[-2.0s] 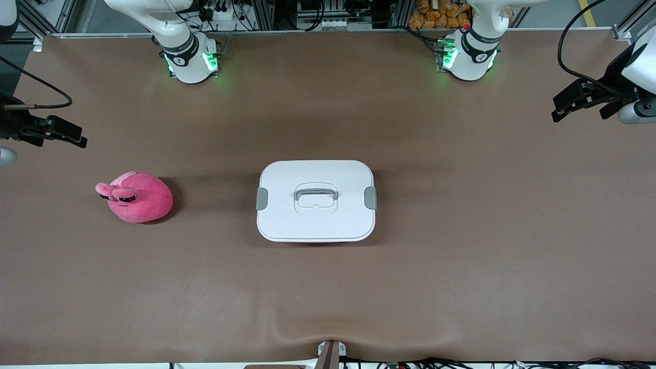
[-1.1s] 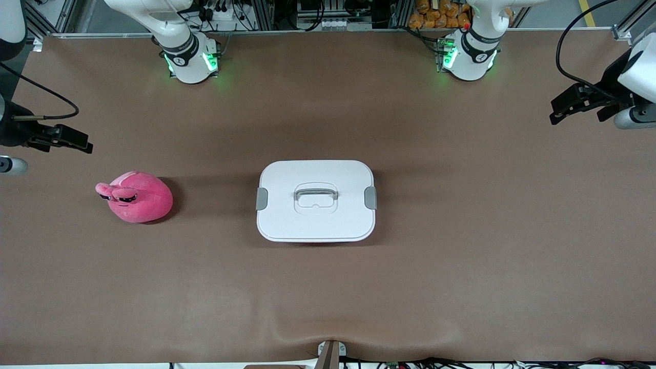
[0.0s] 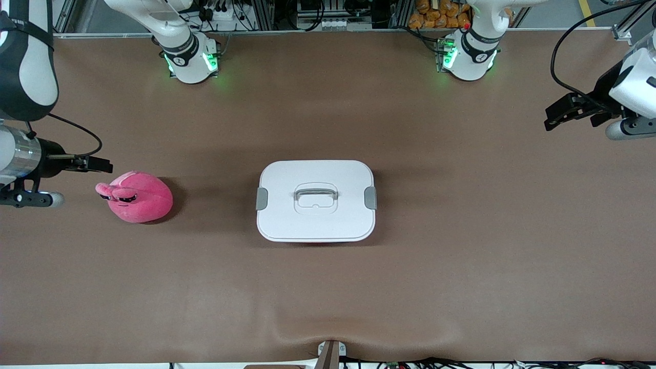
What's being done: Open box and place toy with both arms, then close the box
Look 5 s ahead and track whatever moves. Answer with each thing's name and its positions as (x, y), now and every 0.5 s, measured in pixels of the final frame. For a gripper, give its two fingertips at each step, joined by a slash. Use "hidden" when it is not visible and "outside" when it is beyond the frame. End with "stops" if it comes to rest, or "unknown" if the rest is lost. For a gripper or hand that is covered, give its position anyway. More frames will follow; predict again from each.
robot's left gripper: (548, 127)/(590, 124) (529, 138)/(569, 130) (502, 152)/(537, 138) (462, 169)/(490, 148) (418, 180)/(437, 153) (379, 186)/(391, 157) (357, 192)/(361, 161) (341, 192)/(340, 162) (328, 197)/(324, 170) (321, 201)/(320, 177) (315, 197)/(316, 175)
robot's right gripper: (74, 166)/(109, 168) (78, 163)/(113, 165) (79, 160)/(114, 162) (79, 160)/(114, 162) (85, 170)/(119, 172) (95, 178)/(129, 179) (100, 193)/(134, 192) (101, 201)/(132, 198) (100, 206)/(130, 201) (102, 207)/(132, 201) (109, 196)/(139, 187)

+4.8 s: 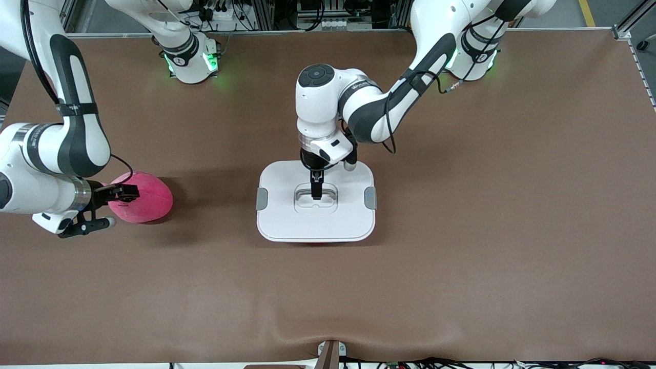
pink plush toy: (137, 198) (137, 198) (138, 197) (139, 196) (142, 194) (142, 197) (145, 216) (146, 232) (146, 237) (159, 230) (183, 218)
white box lid with grey handle: (316, 201) (316, 201) (316, 201) (316, 201) (316, 201) (316, 201) (316, 201) (316, 201) (315, 202) (327, 205) (349, 209)
robot's left gripper: (316, 198)/(316, 174) (315, 198)/(316, 177) (315, 197)/(315, 181) (314, 196)/(315, 185) (315, 195)/(315, 188) (314, 194)/(314, 190) (314, 193)/(314, 191) (314, 193)/(314, 191) (313, 194)/(313, 192) (315, 195)/(315, 193) (340, 200)/(340, 198)
robot's right gripper: (106, 201)/(136, 193) (112, 192)/(141, 184) (114, 190)/(142, 183) (116, 188)/(143, 181) (129, 185)/(140, 183) (131, 190)/(136, 189) (133, 210)/(136, 208) (129, 224)/(133, 221) (125, 226)/(129, 223) (132, 218)/(136, 216) (158, 205)/(162, 203)

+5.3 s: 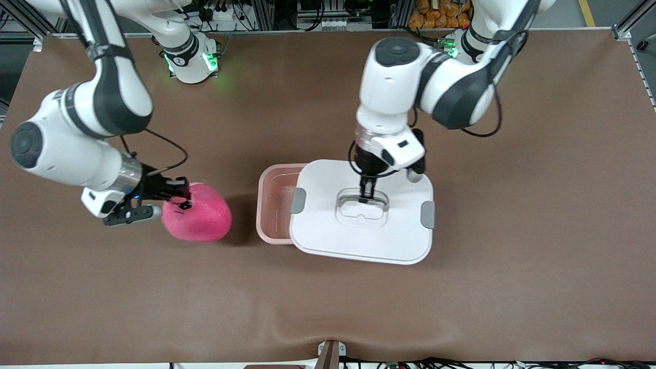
pink plush toy: (196, 212) (240, 192) (269, 177) (279, 171) (283, 176) (285, 183) (286, 195) (292, 203) (300, 209) (314, 211) (322, 209)
white box lid with grey handle: (362, 211) (399, 206) (446, 195) (474, 192) (484, 192) (491, 191) (490, 190) (491, 190) (492, 190) (497, 190) (500, 191)
robot's left gripper: (361, 201)/(361, 199) (403, 196)/(403, 193) (451, 187)/(452, 185) (481, 187)/(482, 185) (494, 188)/(496, 186) (495, 186)/(496, 185) (494, 185)/(496, 183) (494, 185)/(496, 183) (498, 185)/(500, 183) (503, 186)/(505, 184) (508, 188)/(509, 186)
robot's right gripper: (184, 197)/(188, 197) (236, 173)/(241, 174) (266, 157)/(270, 158) (280, 145)/(284, 147) (285, 154)/(289, 156) (288, 164)/(293, 167) (288, 176)/(292, 178) (292, 184)/(296, 187) (301, 197)/(305, 199) (328, 196)/(331, 199) (345, 193)/(348, 195)

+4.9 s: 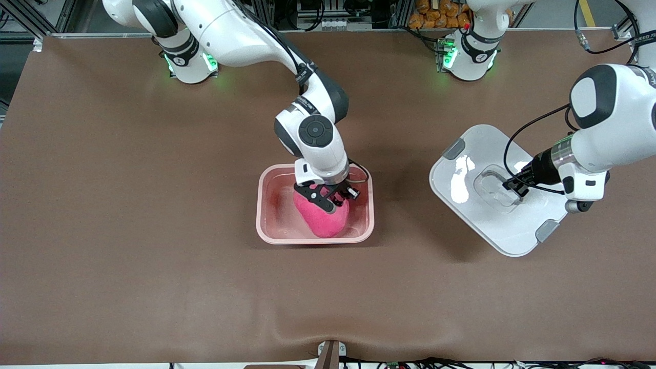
white box lid with grey handle: (499, 191) (503, 192) (505, 190) (502, 188) (481, 182) (448, 177) (425, 178) (406, 188) (383, 199) (360, 206) (340, 205)
robot's left gripper: (506, 187)/(507, 185) (510, 188)/(511, 186) (513, 186)/(515, 185) (511, 184)/(513, 183) (488, 179)/(489, 177) (459, 172)/(460, 169) (430, 174)/(431, 172) (412, 180)/(412, 177) (387, 194)/(387, 192) (358, 197)/(358, 195) (337, 197)/(337, 195)
robot's right gripper: (341, 195)/(344, 197) (344, 197)/(350, 201) (333, 196)/(353, 213) (328, 199)/(348, 218) (298, 193)/(319, 216) (242, 189)/(269, 206) (158, 169)/(189, 178) (70, 158)/(103, 157) (33, 130)/(72, 128) (40, 123)/(79, 122) (35, 114)/(78, 112)

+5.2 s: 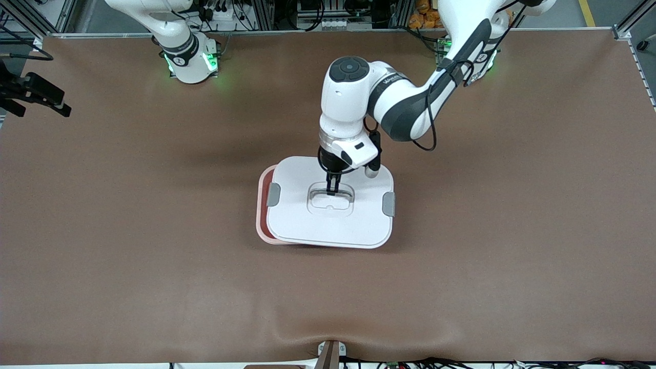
white box lid with grey handle: (331, 202) (329, 201) (322, 201) (320, 202) (317, 203) stops
robot's left gripper: (330, 193)/(330, 191) (328, 193)/(328, 191) (321, 193)/(322, 191) (318, 193)/(319, 191) (315, 195)/(315, 193) stops

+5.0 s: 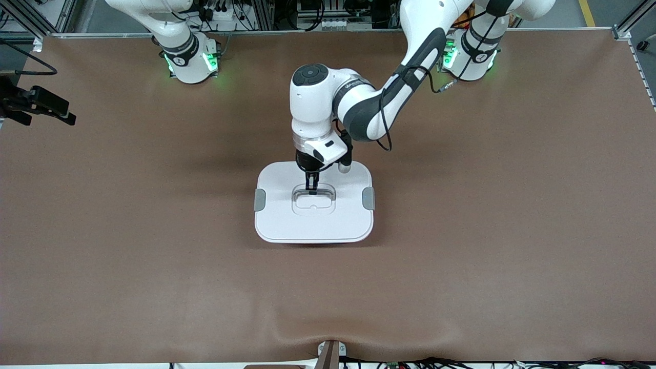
robot's left gripper: (312, 193)/(312, 191) (313, 196)/(313, 191) (311, 203)/(312, 181) (318, 204)/(319, 179) (354, 208)/(359, 179) (405, 203)/(417, 171) (444, 196)/(464, 166) (483, 181)/(513, 158) (524, 170)/(562, 155) (553, 159)/(595, 149) (556, 123)/(600, 117)

